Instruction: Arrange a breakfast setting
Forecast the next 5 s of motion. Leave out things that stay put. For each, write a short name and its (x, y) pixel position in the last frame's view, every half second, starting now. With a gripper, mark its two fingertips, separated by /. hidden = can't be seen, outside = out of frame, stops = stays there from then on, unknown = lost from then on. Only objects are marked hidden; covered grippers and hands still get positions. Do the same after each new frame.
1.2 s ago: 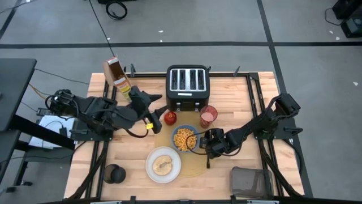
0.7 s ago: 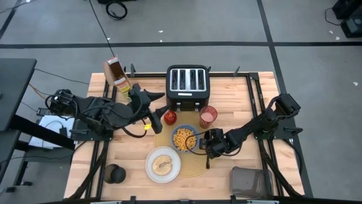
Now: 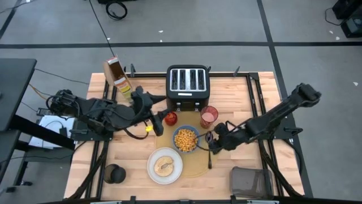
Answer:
robot's left gripper: (168, 96)/(174, 106) (188, 106)/(189, 111) (185, 81)/(186, 83) (187, 81)/(187, 83) (181, 82)/(181, 85) (166, 94)/(167, 97) (153, 104)/(154, 106) (144, 116)/(144, 118) (143, 122)/(143, 124) stops
robot's right gripper: (209, 147)/(211, 146) (221, 129)/(220, 127) (253, 87)/(253, 86) (225, 102)/(225, 100) (224, 82)/(225, 80) (232, 113)/(231, 112) (235, 111)/(234, 110) (230, 118)/(230, 117) (225, 126)/(224, 125) (226, 121)/(226, 119) (227, 120)/(227, 118)

